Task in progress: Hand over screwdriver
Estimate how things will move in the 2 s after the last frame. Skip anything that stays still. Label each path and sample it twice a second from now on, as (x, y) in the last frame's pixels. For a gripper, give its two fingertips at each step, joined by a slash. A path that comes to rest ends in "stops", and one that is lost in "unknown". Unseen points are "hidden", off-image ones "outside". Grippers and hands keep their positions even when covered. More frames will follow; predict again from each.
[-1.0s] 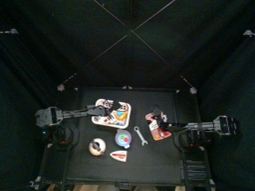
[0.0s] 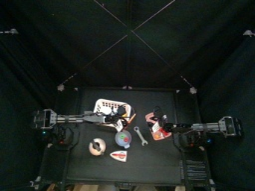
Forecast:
orange toy screwdriver: (130, 120) (134, 122) (137, 123) (139, 122) (139, 123)
robot's left gripper: (129, 121)/(131, 125) (133, 123)/(134, 128) (135, 122)/(135, 127) (139, 123)/(138, 128) (139, 124)/(138, 129)
robot's right gripper: (145, 125)/(149, 119) (144, 128)/(146, 121) (143, 131)/(144, 124) (139, 133)/(140, 125) (139, 131)/(140, 127)

